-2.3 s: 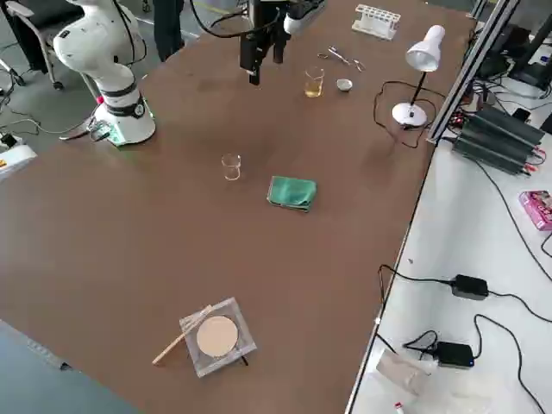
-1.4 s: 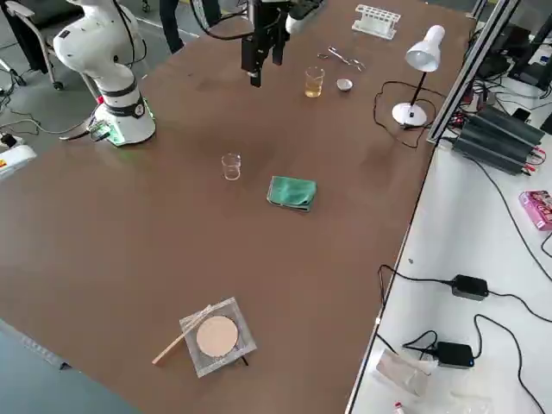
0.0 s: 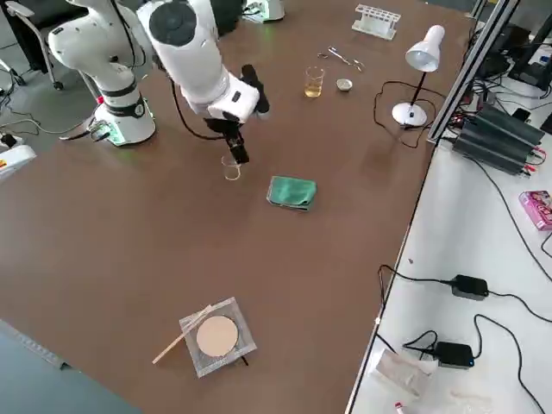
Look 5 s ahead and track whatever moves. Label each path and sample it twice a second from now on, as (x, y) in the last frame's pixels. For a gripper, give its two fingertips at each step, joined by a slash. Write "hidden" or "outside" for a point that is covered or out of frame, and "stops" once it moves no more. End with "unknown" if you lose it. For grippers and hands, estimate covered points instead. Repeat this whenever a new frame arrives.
robot's left gripper: outside outside outside outside outside/(389, 2) (375, 3)/(385, 6) (376, 5)/(384, 7) (377, 6)/(383, 7) (379, 6)/(383, 7) (380, 3)/(384, 4) outside
robot's right gripper: (245, 161)/(234, 132) (231, 187)/(213, 164) (225, 197)/(205, 180) (225, 190)/(204, 175) (229, 183)/(208, 170) (233, 180)/(212, 168) (235, 179)/(213, 167) (241, 176)/(219, 164) (245, 173)/(223, 162) stops

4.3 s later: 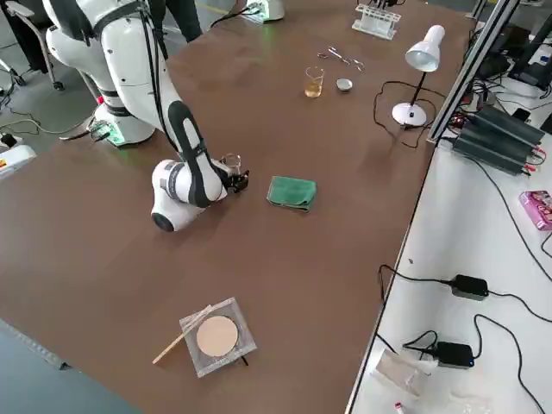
small clear glass beaker: (231, 166) (231, 166) (231, 166) (231, 167) (232, 167) (235, 166) (243, 159) (254, 147) (265, 135) (275, 125) (284, 115)
glass test tube: (379, 19) hidden hidden hidden hidden hidden hidden hidden (383, 16) (372, 25) (358, 36)
robot's left gripper: (380, 4)/(384, 6) (381, 0)/(385, 1) outside outside outside outside outside outside (384, 5)/(388, 7) (371, 24)/(375, 26) (354, 39)/(359, 41)
robot's right gripper: (247, 173)/(225, 162) (247, 173)/(225, 162) (246, 174)/(225, 164) (246, 172)/(227, 163) (244, 170)/(231, 164) (244, 169)/(235, 164) (251, 162)/(242, 158) (262, 152)/(254, 147) (275, 137)/(266, 132) (286, 125)/(278, 120) (299, 113)/(291, 108)

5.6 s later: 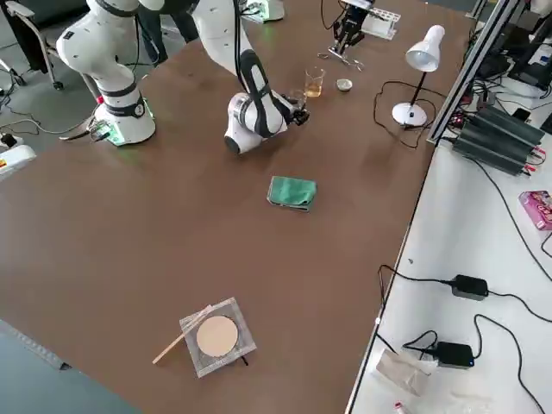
glass test tube: (341, 48) (337, 50) (333, 53) (329, 55) (328, 56) (326, 57) (325, 58) stops
robot's left gripper: (337, 49)/(341, 51) (329, 54)/(333, 56) stops

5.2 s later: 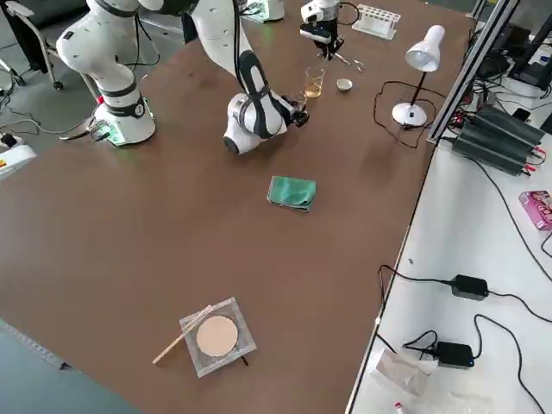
small clear glass beaker: (297, 104) (297, 104) (297, 104) (297, 104) (297, 104) (297, 104) (297, 104) (298, 102) (301, 93) (305, 79) (310, 65)
glass test tube: (323, 60) (322, 60) (322, 60) (322, 60) (322, 60) (323, 59) (333, 53) (355, 40) hidden hidden hidden
robot's left gripper: (325, 56)/(329, 58) (324, 57)/(328, 59) (320, 59)/(324, 61) (326, 55)/(331, 56) (324, 55)/(328, 56) (326, 53)/(330, 54) (326, 54)/(330, 55) (345, 48)/(350, 49) (383, 21)/(388, 23) outside outside
robot's right gripper: (306, 107)/(299, 102) (306, 107)/(299, 102) (306, 107)/(299, 102) (306, 107)/(299, 102) (306, 107)/(299, 102) (306, 107)/(299, 102) (306, 107)/(299, 102) (306, 107)/(299, 102) (309, 99)/(302, 93) (312, 86)/(306, 80) (318, 68)/(312, 61)

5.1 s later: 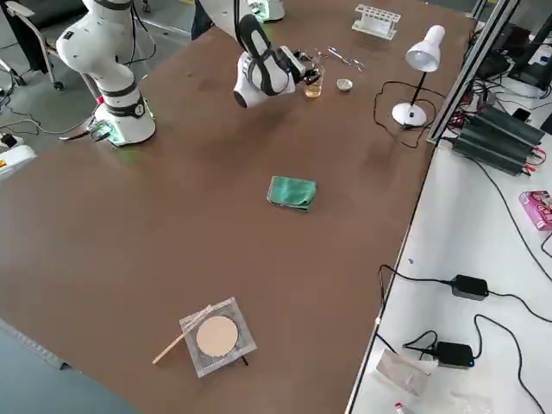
small clear glass beaker: (310, 62) (310, 52) (309, 47) (309, 45) (309, 45) (310, 45) stops
robot's left gripper: outside outside outside outside outside outside outside outside (380, 2)/(384, 2) stops
robot's right gripper: (319, 64)/(313, 57) (318, 53)/(313, 45) (316, 48)/(312, 40) (314, 48)/(310, 39) (315, 46)/(312, 36) (314, 45)/(313, 36) (314, 45)/(313, 35) stops

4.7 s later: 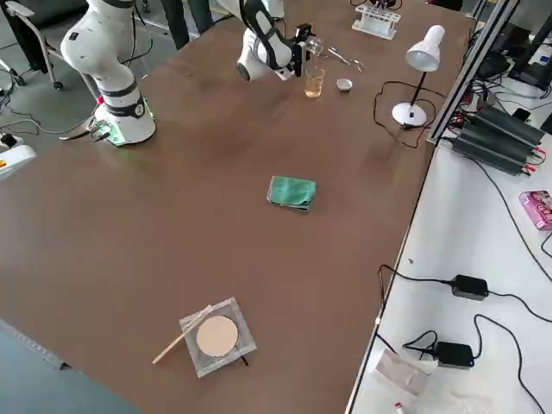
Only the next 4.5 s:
robot's left gripper: (379, 4)/(383, 4) (378, 4)/(385, 5) outside/(394, 1) outside outside outside outside outside outside outside

